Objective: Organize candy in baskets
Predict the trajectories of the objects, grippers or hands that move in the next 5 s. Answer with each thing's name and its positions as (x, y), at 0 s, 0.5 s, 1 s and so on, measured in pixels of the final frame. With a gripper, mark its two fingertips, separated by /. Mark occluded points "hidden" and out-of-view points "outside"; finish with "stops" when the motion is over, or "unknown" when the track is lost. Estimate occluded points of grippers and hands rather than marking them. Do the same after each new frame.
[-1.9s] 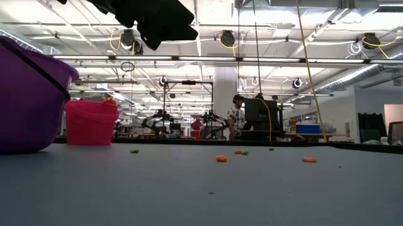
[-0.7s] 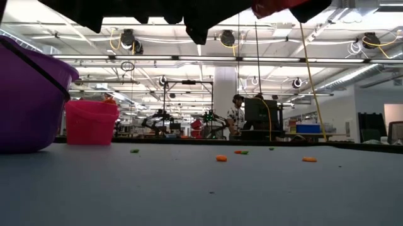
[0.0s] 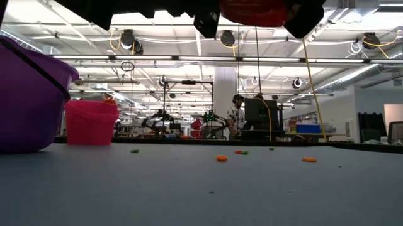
red candy packet: (253, 9) (174, 3) hidden hidden hidden hidden hidden hidden hidden hidden hidden
robot's right gripper: outside outside outside (333, 1)/(309, 35) (307, 19)/(290, 45) (304, 21)/(289, 46) (309, 27)/(293, 51) outside/(375, 49) outside outside outside

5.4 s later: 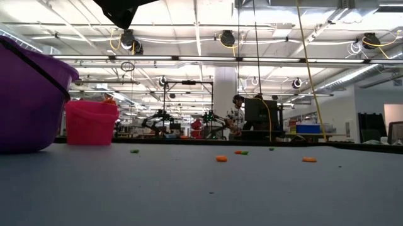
red candy packet: hidden hidden hidden (355, 29) (215, 8) (201, 4) (186, 1) hidden hidden hidden hidden
robot's left gripper: outside outside outside outside outside (194, 12)/outside (196, 1)/outside outside outside outside outside
robot's right gripper: outside outside outside (341, 17)/(337, 20) outside outside outside outside outside outside outside/(237, 1)

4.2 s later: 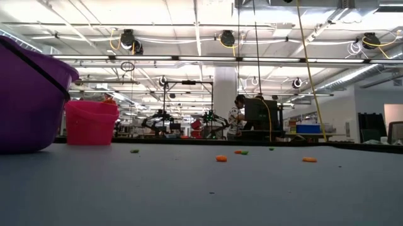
brown candy packet: hidden hidden hidden hidden hidden hidden hidden hidden (272, 18) (238, 14) (204, 10)
robot's left gripper: outside outside outside outside outside (90, 26)/(64, 0) (94, 29)/(71, 4) (118, 14)/outside (168, 16)/outside outside outside
robot's right gripper: outside outside outside/(239, 7) (301, 21)/(282, 46) outside outside outside outside (259, 26)/(257, 30) (207, 14)/(207, 17) outside/(196, 2)

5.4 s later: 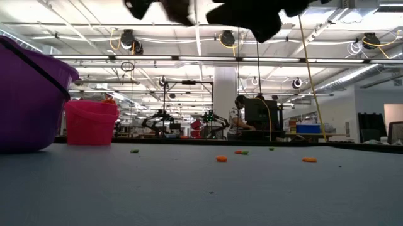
brown candy packet: (177, 6) hidden hidden (29, 28) hidden hidden hidden hidden hidden hidden hidden
robot's left gripper: outside outside outside (41, 33)/(40, 29) (33, 70)/(32, 69) (77, 52)/(76, 44) outside (184, 21)/outside (185, 21)/outside (186, 20)/outside (195, 15)/outside
robot's right gripper: outside/(209, 18) (235, 30)/(229, 48) (238, 35)/(230, 52) (237, 35)/(230, 52) (238, 35)/(231, 52) (267, 42)/(255, 60) outside outside outside outside (264, 34)/(262, 37)

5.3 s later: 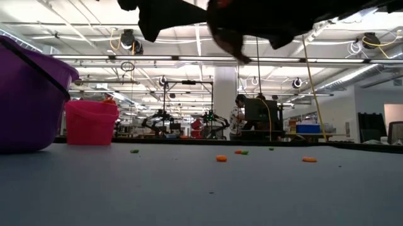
brown candy packet: (228, 28) (212, 29) (205, 24) (156, 12) (67, 23) hidden hidden hidden hidden hidden hidden
robot's left gripper: (207, 15)/outside (216, 14)/outside (216, 8)/outside outside (90, 3)/outside (43, 57)/(41, 54) (97, 49)/(94, 38) (149, 16)/outside (159, 22)/outside (158, 20)/outside (156, 17)/outside
robot's right gripper: (217, 22)/(217, 25) (191, 18)/(192, 20) (191, 17)/(193, 23) outside/(217, 11) (220, 8)/(219, 24) (222, 20)/(221, 33) (236, 25)/(234, 38) (382, 87)/(377, 93) outside outside outside

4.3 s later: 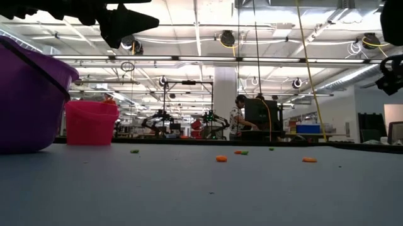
dark brown candy bar: hidden hidden hidden hidden hidden hidden hidden hidden (323, 85) (246, 24) (222, 8)
robot's left gripper: (158, 21)/outside (157, 19)/outside (155, 16)/outside (153, 12)/outside (153, 14)/outside (154, 13)/outside (154, 14)/outside (154, 14)/outside (158, 5)/outside outside outside
robot's right gripper: outside outside outside outside outside outside outside outside (329, 97)/(324, 101) (226, 11)/(226, 20) outside/(211, 5)

